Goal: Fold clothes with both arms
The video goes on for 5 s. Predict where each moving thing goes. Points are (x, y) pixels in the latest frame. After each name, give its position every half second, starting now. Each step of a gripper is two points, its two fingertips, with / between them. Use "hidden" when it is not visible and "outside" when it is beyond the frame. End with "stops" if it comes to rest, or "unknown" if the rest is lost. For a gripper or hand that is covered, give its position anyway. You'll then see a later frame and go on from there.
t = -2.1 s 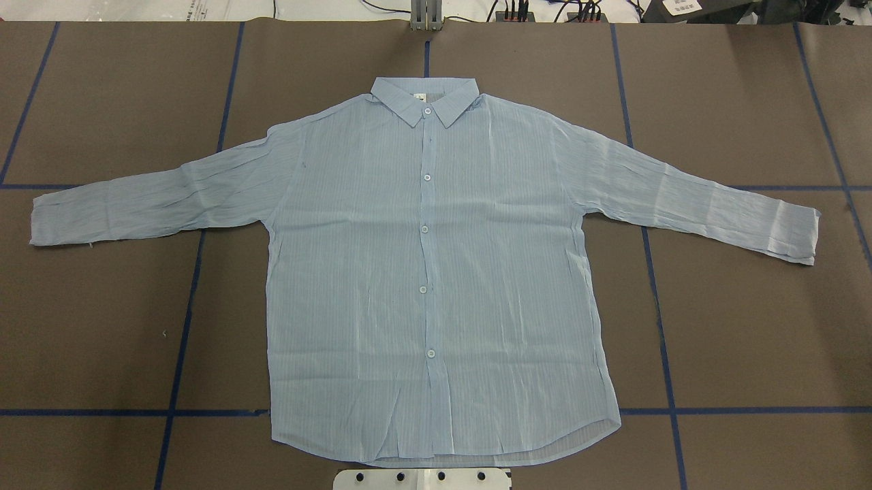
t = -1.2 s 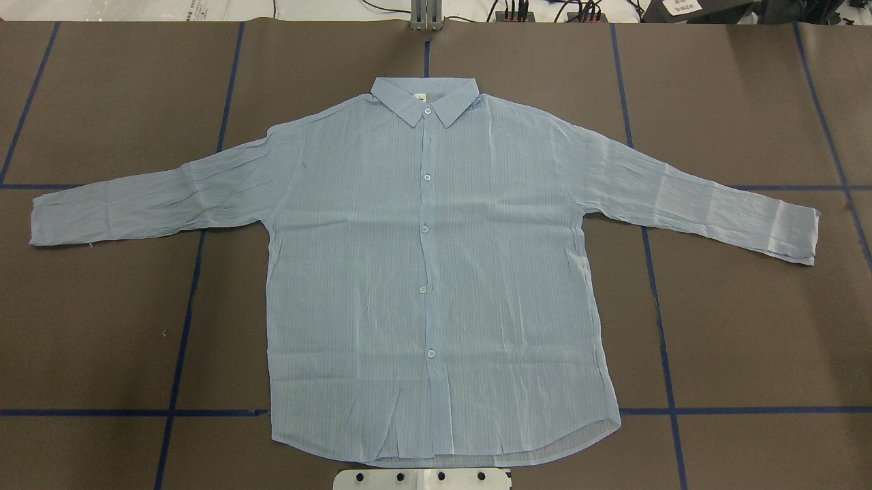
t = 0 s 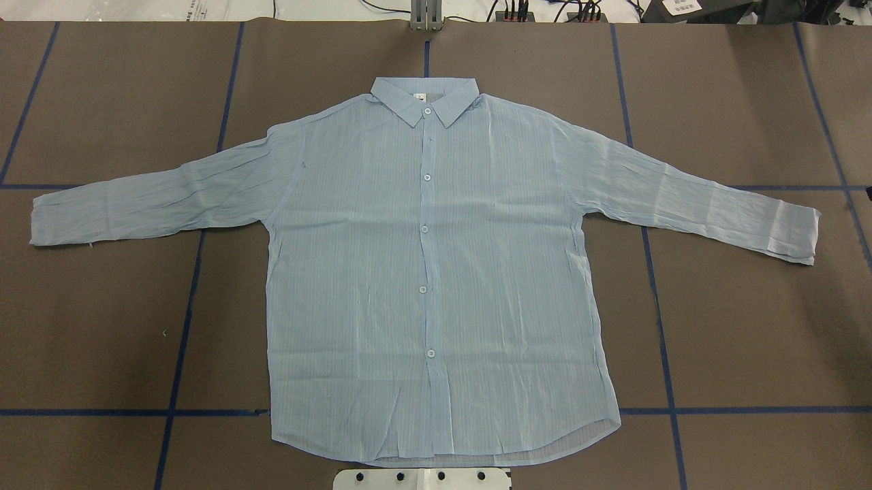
light blue button-up shirt: (431, 264) (431, 264) (431, 264) (431, 264) (431, 264) (431, 264) (431, 264) (429, 264) (426, 263) (422, 263) (413, 265)
robot's right gripper: (855, 193)/outside (801, 197)/(843, 190) (801, 213)/(841, 206) (795, 224)/(831, 217) (797, 230)/(830, 224) (796, 233)/(826, 228) (801, 232)/(814, 230) (803, 227)/(804, 226) (782, 206)/(782, 206) (718, 159)/(718, 159) (592, 112)/(593, 112)

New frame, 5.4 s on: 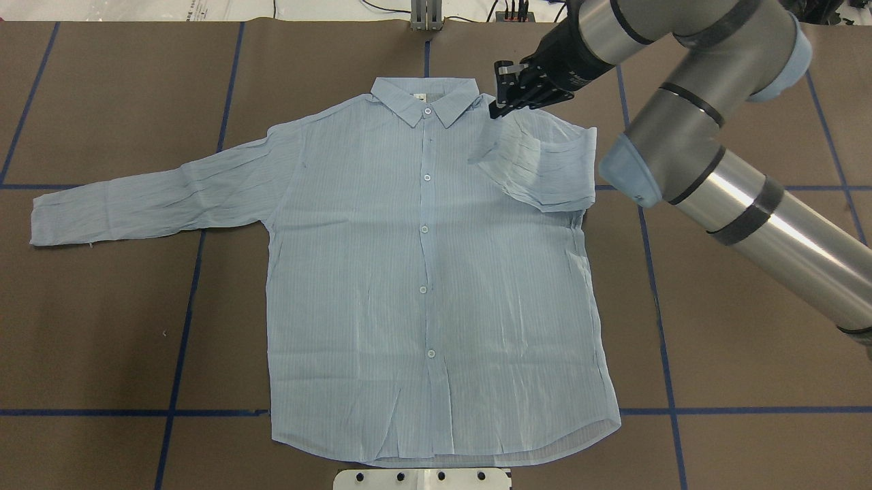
robot's left gripper: outside outside outside outside outside outside outside outside/(3, 188) outside/(41, 212) (16, 224)/(61, 220) (17, 223)/(57, 221)
robot's right gripper: (490, 113)/(491, 113) (395, 133)/(395, 133) (354, 161)/(356, 161) (314, 171)/(350, 167) (325, 164)/(376, 158) (469, 146)/(519, 136) (623, 131)/(670, 116) (687, 135)/(732, 119) stops

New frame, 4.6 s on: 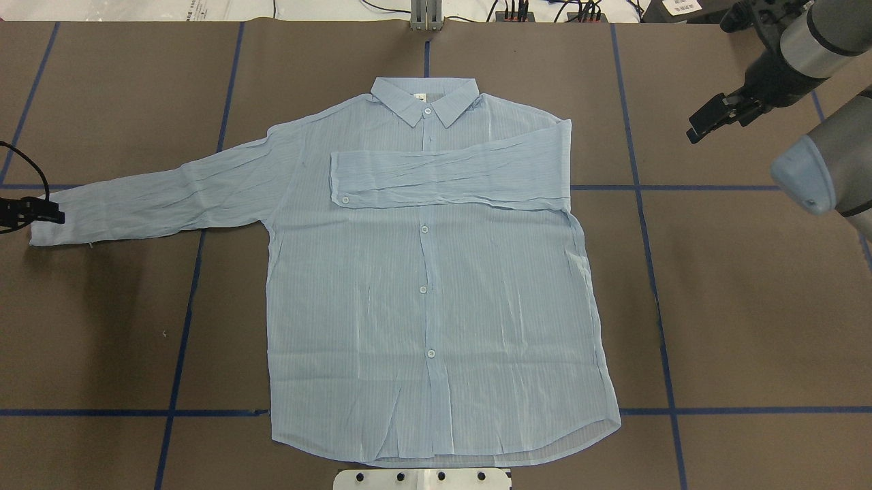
light blue button-up shirt: (402, 270) (401, 270) (400, 270) (399, 270) (399, 270) (399, 269) (406, 269) (419, 271) (432, 273) stops
robot's left gripper: (17, 222)/(61, 219) (17, 224)/(56, 222) (20, 226)/(50, 224) (26, 222)/(50, 221) (44, 214)/(45, 214) (54, 200)/(54, 200) (90, 160)/(91, 160) (218, 102)/(219, 102) (341, 91)/(341, 91) (372, 101)/(372, 101) (412, 109)/(412, 109)
robot's right gripper: (691, 138)/(737, 122) (688, 140)/(736, 124) (685, 141)/(732, 125) (685, 143)/(732, 127) (686, 146)/(733, 129) (693, 152)/(740, 136) (712, 170)/(759, 154) (746, 191)/(792, 173) (759, 191)/(806, 174) stops

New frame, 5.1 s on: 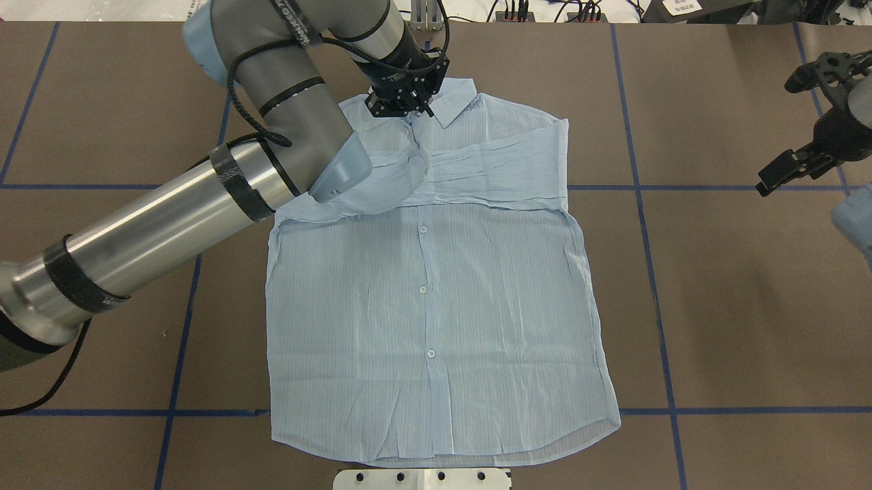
robot's left gripper: (426, 115)/(427, 115) (466, 156)/(466, 156) (508, 172)/(520, 164) (488, 175)/(534, 147) (447, 186)/(493, 161) (367, 210)/(418, 194) (285, 234)/(340, 228) (242, 252)/(296, 251) (195, 272)/(247, 275) (184, 278)/(237, 279) (189, 280)/(242, 278)
robot's right gripper: (761, 191)/(809, 175) (761, 191)/(808, 175) (758, 188)/(805, 172) (756, 186)/(803, 170) (738, 185)/(787, 172) (691, 200)/(739, 193) (657, 230)/(707, 226) (618, 272)/(669, 270) (581, 320)/(634, 319) (562, 369)/(615, 369) (575, 387)/(629, 388)

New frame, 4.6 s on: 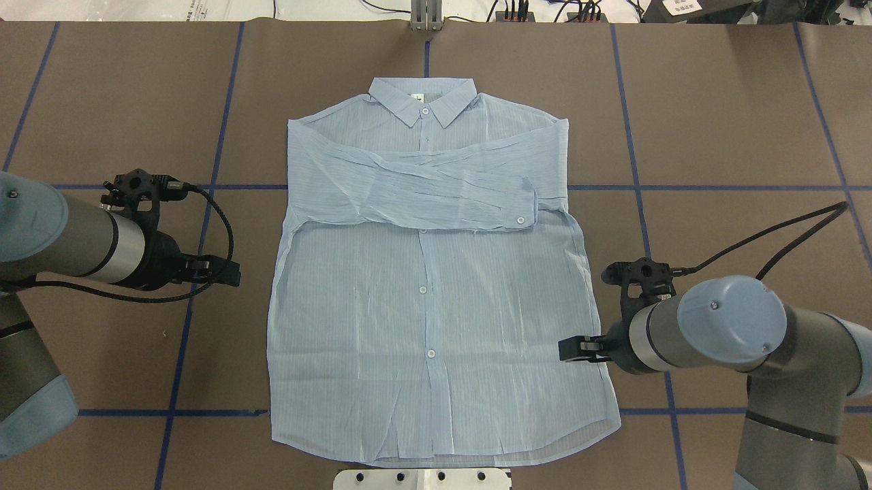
robot's left gripper: (184, 278)/(237, 278) (190, 280)/(243, 278) (196, 278)/(249, 276) (197, 277)/(249, 275) (197, 276)/(250, 274) (197, 276)/(250, 274) (197, 276)/(250, 274) (197, 276)/(249, 274) (197, 276)/(249, 274) (196, 278)/(249, 275) (225, 328)/(278, 317)
robot's right gripper: (561, 374)/(614, 374) (579, 388)/(632, 389) (584, 392)/(637, 393) (588, 398)/(632, 399) (592, 403)/(632, 404) (595, 407)/(630, 408) (599, 410)/(625, 410) (601, 411)/(625, 411) (609, 413)/(612, 413) (606, 405)/(606, 405) (605, 395)/(605, 395)

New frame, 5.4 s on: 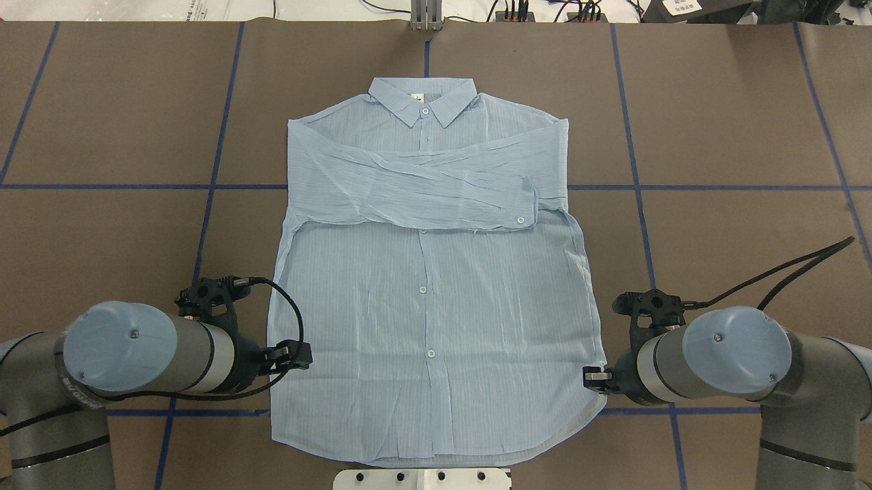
light blue button-up shirt: (432, 275) (431, 275) (431, 275) (431, 275) (431, 275) (431, 275) (431, 275) (431, 274) (431, 272) (428, 262) (428, 255)
robot's left gripper: (252, 375)/(304, 361) (251, 394)/(303, 381) (256, 417)/(303, 404) (261, 421)/(300, 410) (264, 423)/(298, 414) (266, 425)/(295, 417) (271, 425)/(295, 419) (290, 424)/(291, 424) (292, 418)/(292, 417) (281, 379)/(282, 379) (276, 361)/(276, 361)
robot's right gripper: (602, 387)/(602, 387) (600, 382)/(600, 382) (599, 381)/(599, 381) (599, 382)/(599, 382) (600, 381)/(600, 381) (600, 381)/(600, 381) (601, 381)/(601, 381) (601, 379)/(601, 379) (600, 374)/(600, 374) (597, 342)/(597, 342) (607, 314)/(607, 314)

